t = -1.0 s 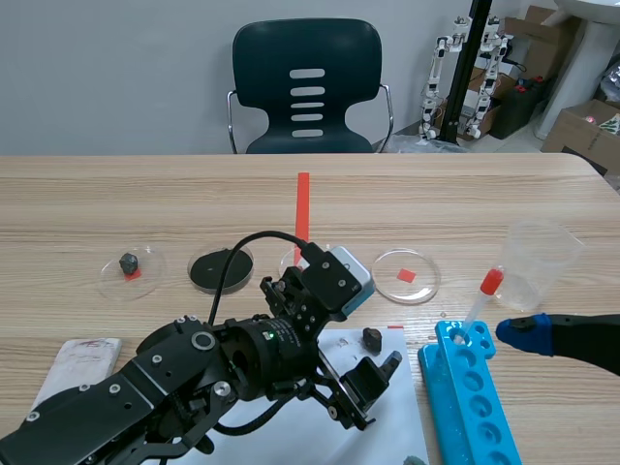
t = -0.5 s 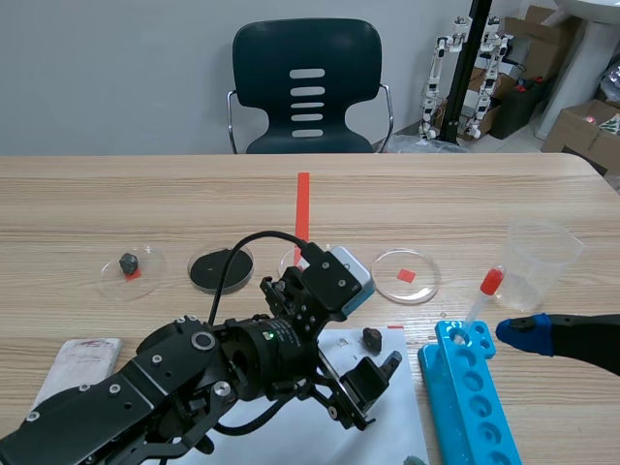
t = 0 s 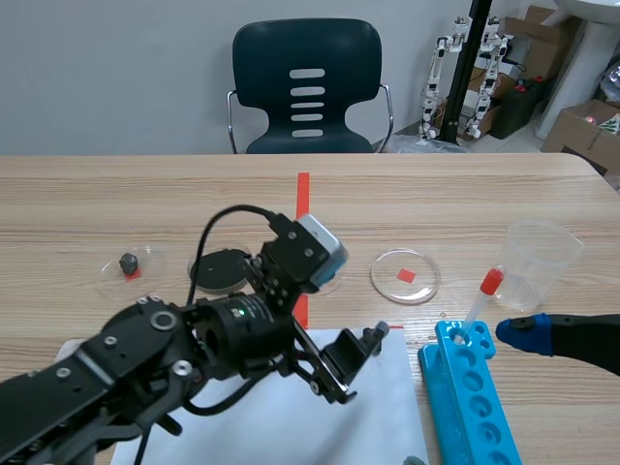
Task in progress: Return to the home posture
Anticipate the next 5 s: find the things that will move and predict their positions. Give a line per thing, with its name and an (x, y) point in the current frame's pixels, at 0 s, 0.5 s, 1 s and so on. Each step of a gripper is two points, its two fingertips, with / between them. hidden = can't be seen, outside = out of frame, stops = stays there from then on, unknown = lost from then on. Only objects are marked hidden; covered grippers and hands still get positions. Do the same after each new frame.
left gripper: (328, 271)/(384, 325) (211, 255)/(265, 317) (101, 245)/(186, 317) (73, 274)/(165, 354) (46, 303)/(143, 390) (18, 332)/(122, 427) (20, 335)/(123, 430) (21, 337)/(123, 432) (22, 341)/(123, 437) (24, 345)/(123, 443) (25, 349)/(123, 449)

